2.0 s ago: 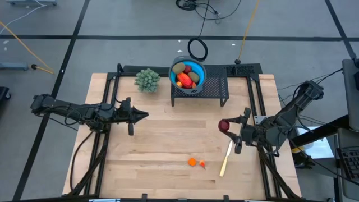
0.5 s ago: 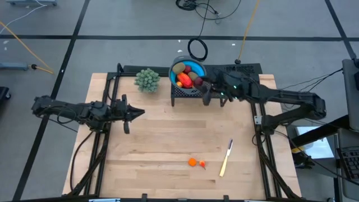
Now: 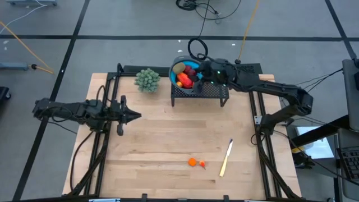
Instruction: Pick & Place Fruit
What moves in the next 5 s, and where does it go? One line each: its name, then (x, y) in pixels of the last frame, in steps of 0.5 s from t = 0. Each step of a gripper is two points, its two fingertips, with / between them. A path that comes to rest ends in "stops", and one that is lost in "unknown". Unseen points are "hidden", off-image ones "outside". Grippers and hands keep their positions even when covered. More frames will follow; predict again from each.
robot's right gripper: (188, 76)/(192, 70) (190, 69)/(194, 64) (188, 69)/(193, 64) (187, 70)/(192, 65) (187, 70)/(192, 63) (192, 83)/(195, 75) (197, 110)/(197, 108) (206, 134)/(206, 134) (206, 150)/(206, 150) (206, 157)/(205, 154) (203, 168)/(200, 159)

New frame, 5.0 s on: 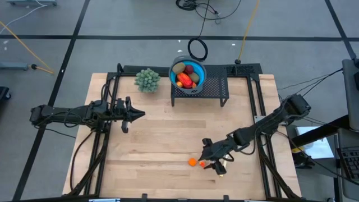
red-yellow cherry: (202, 164) (202, 164) (202, 164) hidden hidden hidden (204, 155) (201, 139) (201, 125) (201, 117) (200, 100)
robot's right gripper: (203, 169)/(200, 160) (201, 167)/(200, 158) (200, 166)/(200, 157) (199, 171)/(199, 162) (201, 169)/(201, 161) (206, 166)/(205, 160) (203, 159)/(202, 153) (197, 143)/(197, 137) (198, 129)/(198, 122) (198, 124)/(199, 117) (196, 102)/(198, 95)

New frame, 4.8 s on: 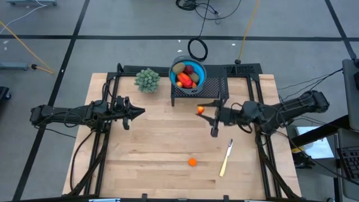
red-yellow cherry: (200, 109) (200, 86) (196, 77) (194, 72) (195, 73) (195, 73) (194, 76) (196, 82) stops
robot's left gripper: (145, 110)/(145, 111) (145, 110)/(145, 111) (145, 110)/(145, 111) (146, 111)/(146, 111) (146, 111)/(146, 112) (146, 111)/(146, 112) (146, 111)/(146, 112) (146, 111)/(146, 112) (146, 111)/(146, 112) (145, 109)/(145, 109) (160, 115)/(160, 116)
robot's right gripper: (196, 112)/(198, 105) (196, 88)/(199, 82) (192, 78)/(195, 74) (189, 74)/(192, 69) (190, 75)/(193, 71) (190, 76)/(193, 72) (190, 75)/(194, 69) (198, 73)/(198, 72) (210, 86)/(210, 85) (223, 98)/(223, 98) (232, 102)/(232, 102)

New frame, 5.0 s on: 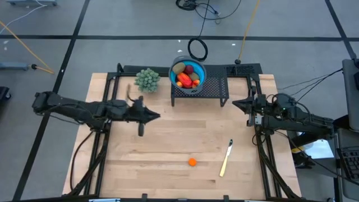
robot's left gripper: (160, 115)/(160, 116) (177, 134)/(177, 135) (191, 154)/(191, 155) (195, 163)/(195, 164) (196, 160)/(197, 161) (195, 154)/(199, 163) (193, 154)/(198, 166) (192, 154)/(193, 166) (193, 155)/(193, 167) (195, 156)/(194, 165) (195, 158)/(194, 164)
robot's right gripper: (232, 102)/(232, 102) (237, 104)/(237, 104) stops

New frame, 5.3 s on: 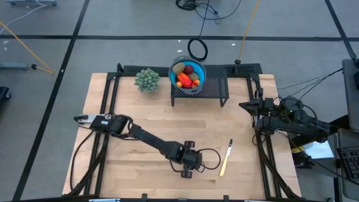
small orange: hidden hidden hidden (216, 147) (211, 149) (214, 143) (218, 124) (206, 101) (194, 71) (191, 72) (194, 76)
robot's left gripper: (195, 157)/(194, 163) (200, 147)/(200, 153) (210, 136)/(211, 143) (223, 146)/(219, 153) (214, 149)/(207, 156) (223, 143)/(218, 150) (222, 123)/(224, 128) (206, 94)/(209, 99) (195, 68)/(198, 73) (192, 69)/(194, 74) (194, 73)/(196, 78)

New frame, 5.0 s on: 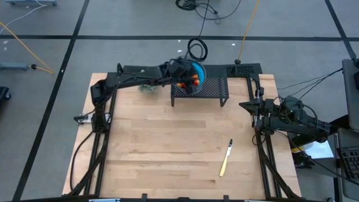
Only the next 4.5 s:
robot's left gripper: (194, 73)/(196, 78) (193, 74)/(195, 79) (192, 73)/(196, 80) (189, 71)/(194, 79) (189, 91)/(190, 94) (193, 108)/(193, 109) (183, 111)/(183, 112) (163, 114)/(163, 114) (151, 115)/(151, 115) (146, 116)/(146, 116)
robot's right gripper: (239, 104)/(239, 104) (239, 104)/(239, 104) (239, 104)/(239, 104) (243, 109)/(243, 109) (244, 114)/(244, 114) (236, 119)/(236, 119) (227, 124)/(227, 124) (218, 126)/(218, 126) (211, 136)/(211, 136) (210, 152)/(210, 152)

